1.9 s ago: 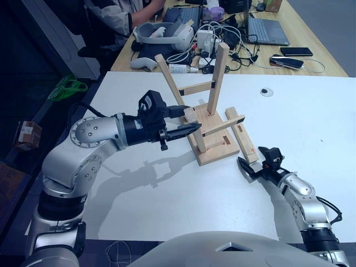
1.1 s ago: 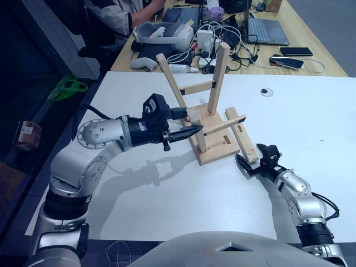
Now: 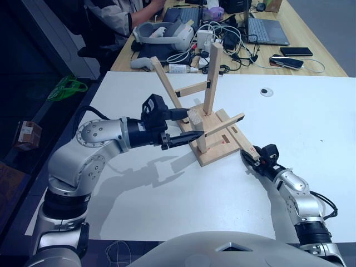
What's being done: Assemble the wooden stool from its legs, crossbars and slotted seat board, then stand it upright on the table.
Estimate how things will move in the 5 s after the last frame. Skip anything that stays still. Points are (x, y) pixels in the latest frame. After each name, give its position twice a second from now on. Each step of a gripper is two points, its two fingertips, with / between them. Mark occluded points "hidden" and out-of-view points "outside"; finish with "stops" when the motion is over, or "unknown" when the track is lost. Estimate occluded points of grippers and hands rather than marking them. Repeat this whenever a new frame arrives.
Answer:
wooden leg marked 4: (238, 135) (272, 95) (299, 64) hidden hidden (275, 5) (269, 10) (263, 15) (257, 23) (250, 43) (244, 59)
left gripper: (204, 132)/(192, 110) outside outside outside outside outside outside outside outside outside (287, 17)/(279, 6)
right gripper: (241, 150)/(254, 146) (273, 110)/(288, 106) (296, 62)/(313, 60) (283, 0)/(304, 0) (270, 0)/(295, 0) (253, 5)/(282, 2) (248, 23)/(282, 14) (244, 41)/(281, 26) (240, 56)/(281, 36) outside outside

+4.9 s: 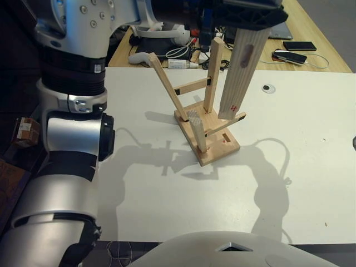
wooden leg marked 4: (245, 58) (243, 60) (241, 61) (240, 63) (260, 76) (281, 89) (286, 102) (268, 116) (265, 114) (264, 110) (256, 110)
left gripper: (288, 17)/(280, 6) (285, 20)/(277, 8) (282, 24)/(275, 11) (280, 28)/(273, 13) (242, 17)/(230, 8) (204, 6)/(188, 3) (185, 6)/(167, 4) (195, 22)/(179, 16) (201, 28)/(183, 22) (204, 32)/(185, 26) (203, 33)/(187, 28)
right gripper: outside outside outside (257, 0)/(267, 0) (282, 26)/(291, 26) (306, 51)/(316, 52) (313, 73)/(322, 75) (292, 90)/(300, 92) (286, 87)/(294, 89) (281, 81)/(290, 83) (266, 83)/(277, 83)

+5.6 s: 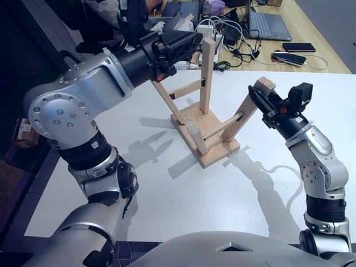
wooden stool frame: (198, 113) (196, 114) (194, 115) (192, 116) (192, 116) (193, 115) (194, 111) (195, 109) (194, 105) (195, 105) (202, 105)
wooden leg marked 4: (248, 110) (245, 110) (242, 109) (239, 109) (239, 109) (238, 110) (232, 114) (230, 116) (228, 111) (229, 111) (246, 98)
left gripper: (202, 35)/(189, 31) (201, 36)/(189, 32) (200, 37)/(188, 32) (199, 37)/(188, 33) (174, 21)/(164, 21) (169, 15)/(162, 17) (164, 7)/(157, 9) (164, 6)/(155, 7) (184, 58)/(170, 56) (118, 90)/(93, 86) (187, 90)/(164, 85)
right gripper: (249, 86)/(261, 84) (253, 90)/(264, 89) (257, 95)/(266, 94) (261, 99)/(269, 100) outside outside (217, 65)/(226, 63) (221, 58)/(229, 57) (228, 46)/(237, 45) (288, 87)/(306, 92) (194, 109)/(208, 102)

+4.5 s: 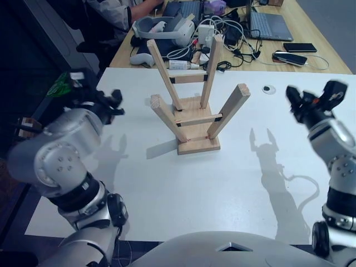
wooden stool frame: (195, 105) (202, 105) (203, 103) (205, 101) (207, 99) (208, 98) (206, 98) (206, 98) (206, 98) (213, 94) (229, 91)
wooden leg marked 4: (229, 111) (246, 98) (246, 96) (245, 91) (245, 84) (244, 79) (240, 77) (240, 77) (240, 77) (248, 83) (256, 104)
left gripper: (118, 90)/(93, 86) (187, 90)/(164, 85) (174, 60)/(153, 59) (173, 49)/(152, 49) (174, 43)/(152, 42) (174, 37)/(151, 37) (165, 32)/(142, 34) (134, 15)/(110, 14) (178, 20)/(154, 14) (205, 20)/(181, 13) (205, 14)/(178, 11)
right gripper: (288, 87)/(306, 92) (194, 109)/(208, 102) (203, 110)/(217, 100) (225, 85)/(237, 75) (251, 54)/(259, 44) (264, 35)/(271, 24) (231, 64)/(241, 55) (280, 102)/(291, 98) (248, 113)/(259, 107) (234, 108)/(244, 104) (244, 93)/(253, 93)

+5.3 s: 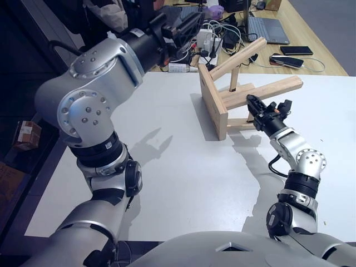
wooden stool frame: (238, 96) (245, 100) (247, 101) (248, 101) (250, 93) (248, 80) (245, 74) (246, 78) (247, 81) stops
wooden leg marked 4: (253, 123) (259, 133) (260, 135) (261, 134) (256, 132) (240, 124) (224, 119) (222, 121) (220, 122) stops
left gripper: (203, 12)/(174, 8) (195, 10)/(166, 7) (193, 14)/(169, 9) (155, 52)/(128, 49) (135, 78)/(105, 77) (133, 75)/(103, 73) (128, 66)/(98, 65) (143, 87)/(113, 86) (157, 107)/(127, 108) (168, 120)/(139, 121) (172, 121)/(143, 120)
right gripper: (248, 96)/(255, 97) (240, 126)/(255, 121) (254, 101)/(252, 123) (251, 92)/(246, 116) (261, 81)/(251, 103) (274, 71)/(254, 85) (275, 87)/(258, 90) (284, 104)/(266, 104) (293, 120)/(274, 119) (298, 132)/(279, 129) (298, 135)/(280, 131)

